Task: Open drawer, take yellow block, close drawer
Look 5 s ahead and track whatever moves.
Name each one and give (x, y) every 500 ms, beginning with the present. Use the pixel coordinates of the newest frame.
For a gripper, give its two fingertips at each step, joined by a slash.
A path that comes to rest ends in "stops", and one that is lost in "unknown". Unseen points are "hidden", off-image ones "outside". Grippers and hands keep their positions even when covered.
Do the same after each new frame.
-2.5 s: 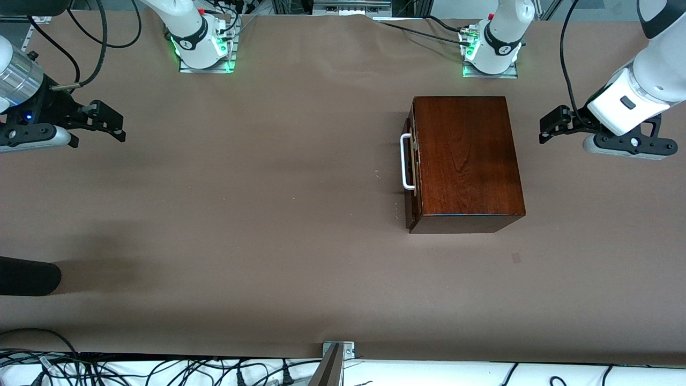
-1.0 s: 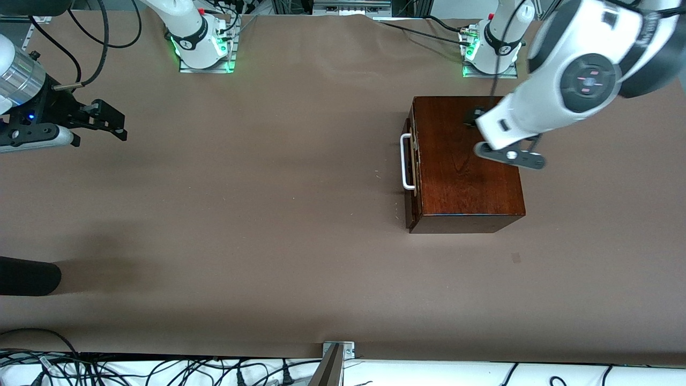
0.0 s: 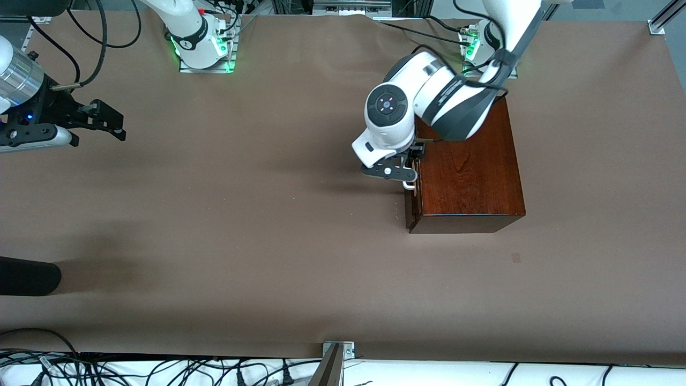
wooden drawer with white handle: (454, 163) (454, 163) (454, 163) (449, 163) (433, 163) (412, 163) (403, 164) stops
yellow block: hidden hidden hidden hidden (408, 150) (388, 151) (377, 151) stops
robot's left gripper: (380, 151)/(412, 156) (379, 159)/(409, 161) (376, 156)/(406, 159) (373, 156)/(403, 159) (350, 156)/(379, 160) (332, 158)/(361, 161) (325, 157)/(355, 160) (366, 144)/(402, 145) (463, 159)/(506, 158) (542, 159)/(586, 161) (560, 145)/(603, 145)
robot's right gripper: (79, 142)/(122, 137) (80, 142)/(122, 137) (81, 142)/(124, 137) (81, 142)/(124, 137) (82, 142)/(125, 137) (82, 142)/(125, 137) (82, 142)/(125, 137) (89, 145)/(131, 139) (149, 153)/(188, 141) (266, 121)/(295, 96) (351, 138)/(364, 108)

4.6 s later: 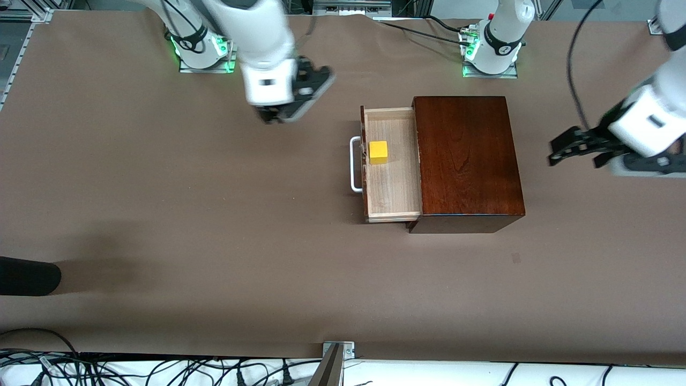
yellow block: (377, 151) (377, 151) (377, 151) (377, 151) (377, 151) (377, 151) (377, 150) (351, 141) (272, 167) (189, 193) (178, 195)
robot's left gripper: (551, 159)/(594, 161) (558, 145)/(601, 145) (555, 140)/(598, 142) (553, 139)/(596, 141) (552, 138)/(596, 140) stops
robot's right gripper: (279, 121)/(305, 94) (355, 140)/(366, 110) (371, 144)/(374, 115) (376, 150)/(377, 122) (378, 158)/(377, 131) (379, 164)/(377, 139) (380, 160)/(378, 145) (361, 147)/(361, 129) (247, 186)/(258, 165) (159, 210)/(178, 193) (165, 198)/(184, 191)

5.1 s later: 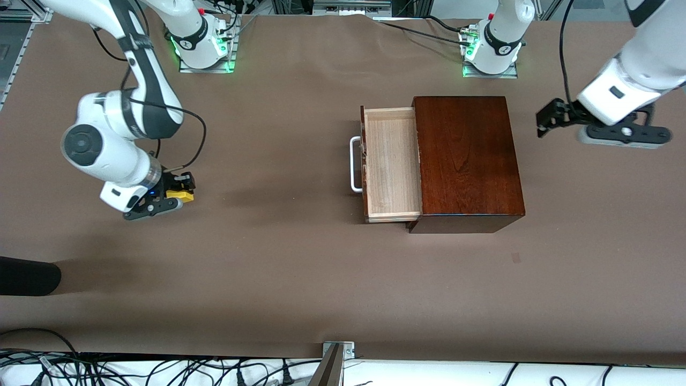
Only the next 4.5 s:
wooden drawer with white handle: (403, 164) (403, 164) (403, 164) (404, 164) (406, 163) (424, 163) (454, 163) stops
yellow block: (181, 193) (192, 187) stops
robot's left gripper: (542, 132)/(586, 136) (468, 115)/(499, 138) (377, 132)/(390, 164) (346, 142)/(348, 172) (347, 152)/(346, 180) (370, 148)/(370, 177) (395, 151)/(397, 181) (391, 150)/(395, 180) (457, 153)/(483, 183) (522, 174)/(565, 184)
robot's right gripper: (171, 196)/(189, 191) (183, 187)/(200, 187) (187, 189)/(203, 189) (158, 186)/(189, 183) (102, 154)/(143, 148) (72, 122)/(117, 114) (72, 124)/(116, 117) (73, 131)/(118, 124) stops

